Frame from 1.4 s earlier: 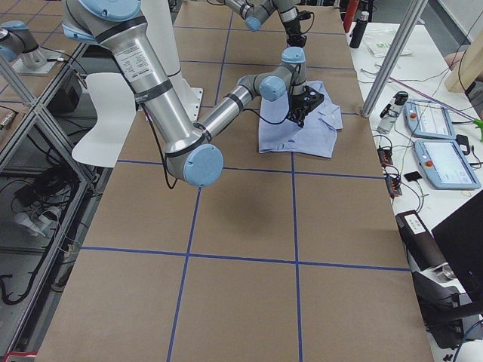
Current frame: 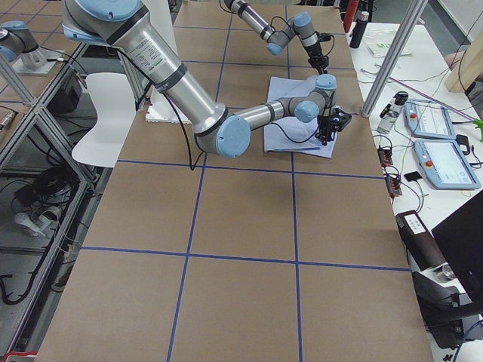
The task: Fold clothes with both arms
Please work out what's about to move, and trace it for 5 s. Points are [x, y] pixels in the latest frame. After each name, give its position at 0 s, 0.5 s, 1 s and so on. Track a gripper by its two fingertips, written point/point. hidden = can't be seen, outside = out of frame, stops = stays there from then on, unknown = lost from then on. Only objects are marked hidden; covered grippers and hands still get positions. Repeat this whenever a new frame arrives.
light blue shirt: [302, 117] [302, 117] [302, 117] [302, 117] [302, 117] [302, 117] [302, 117] [293, 119] [279, 122] [266, 125] [252, 127]
robot's left gripper: [322, 75]/[326, 75] [325, 67]/[332, 66] [319, 61]/[326, 60] [318, 60]/[324, 59] [317, 60]/[324, 59] [317, 60]/[323, 59] [317, 60]/[323, 59] [317, 59]/[323, 58] [317, 58]/[323, 57] [312, 58]/[317, 56] [301, 61]/[307, 60]
robot's right gripper: [328, 141]/[325, 145] [338, 130]/[327, 142] [307, 137]/[294, 149] [281, 138]/[268, 151] [274, 140]/[262, 152] [272, 143]/[262, 153] [271, 143]/[265, 149] [268, 144]/[267, 144] [250, 135]/[250, 136] [206, 125]/[205, 125] [182, 119]/[176, 123]

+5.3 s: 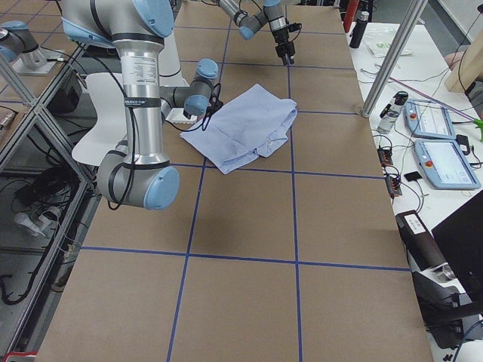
light blue shirt: [243, 128] [243, 128] [243, 128] [243, 128] [243, 128] [249, 125] [261, 118] [268, 116] [275, 113] stops
robot's left gripper: [285, 66]/[292, 65] [260, 80]/[266, 81] [255, 85]/[260, 86] [255, 86]/[260, 87] [257, 87]/[259, 88] [264, 84]/[264, 84] [300, 81]/[300, 81] [320, 84]/[320, 84] [313, 76]/[317, 77] [307, 70]/[311, 71] [306, 69]/[310, 70]
robot's right gripper: [202, 109]/[191, 118] [243, 105]/[228, 116] [252, 106]/[237, 117] [253, 107]/[238, 117] [252, 107]/[237, 117] [252, 105]/[237, 116] [253, 105]/[238, 116] [257, 104]/[243, 115] [246, 110]/[233, 122] [235, 118]/[224, 130] [235, 123]/[223, 134]

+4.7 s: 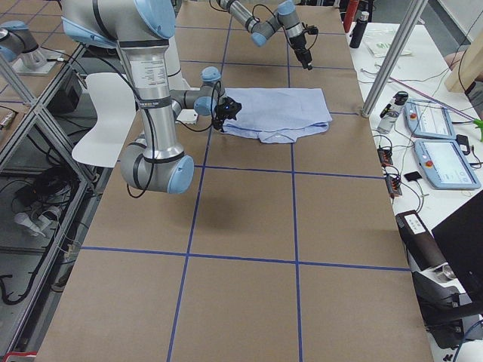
robot's left gripper: [306, 69]/[311, 70] [306, 69]/[310, 70] [305, 68]/[310, 69] [304, 67]/[309, 68] [303, 65]/[307, 66] [281, 60]/[286, 59] [247, 72]/[252, 71] [228, 85]/[233, 85] [225, 90]/[229, 91] [225, 92]/[227, 92] [225, 92]/[225, 92]
robot's right gripper: [235, 121]/[223, 132] [235, 124]/[223, 134] [233, 127]/[225, 134] [231, 128]/[228, 131] [229, 127]/[229, 127] [226, 125]/[226, 125] [223, 121]/[222, 122] stops

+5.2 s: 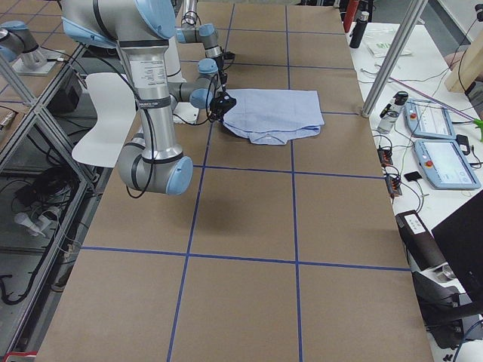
light blue shirt: [272, 114] [272, 114] [272, 114] [272, 114] [270, 113] [261, 112] [265, 113] [272, 114] [279, 115] [284, 115] [289, 115]
robot's left gripper: [225, 92]/[225, 92] [224, 92]/[225, 92] [222, 92]/[223, 92] [220, 92]/[221, 92] [219, 87]/[219, 87] [215, 73]/[216, 73] [240, 64]/[240, 64] [270, 68]/[270, 68] [284, 75]/[284, 75] [291, 80]/[291, 80] [298, 85]/[298, 85]
robot's right gripper: [222, 122]/[222, 122] [222, 122]/[222, 122] [222, 122]/[222, 122] [222, 122]/[222, 122] [222, 119]/[221, 120] [215, 108]/[214, 108] [236, 105]/[236, 105] [263, 107]/[263, 107] [284, 111]/[284, 111] [299, 116]/[298, 116] [311, 121]/[311, 121]

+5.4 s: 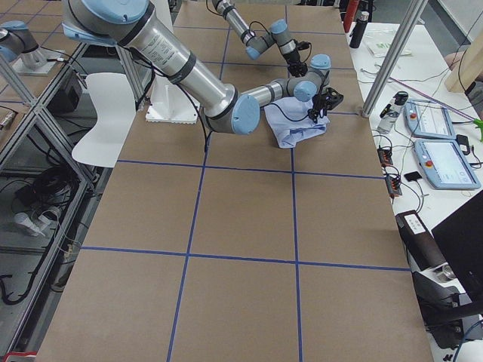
robot's left gripper: [302, 83]/[306, 83] [307, 74]/[312, 74] [304, 59]/[306, 60] [298, 38]/[298, 40] [289, 18]/[286, 21] [281, 10]/[277, 13] [278, 8]/[275, 12] [278, 8]/[274, 11] [277, 4]/[271, 10] [281, 4]/[277, 9] [281, 1]/[278, 7]
robot's right gripper: [324, 117]/[316, 123] [338, 113]/[327, 124] [341, 133]/[333, 147] [332, 167]/[330, 185] [321, 202]/[324, 224] [294, 232]/[300, 257] [276, 232]/[281, 257] [275, 231]/[280, 256] [274, 229]/[280, 254] [274, 229]/[280, 254] [271, 228]/[276, 253]

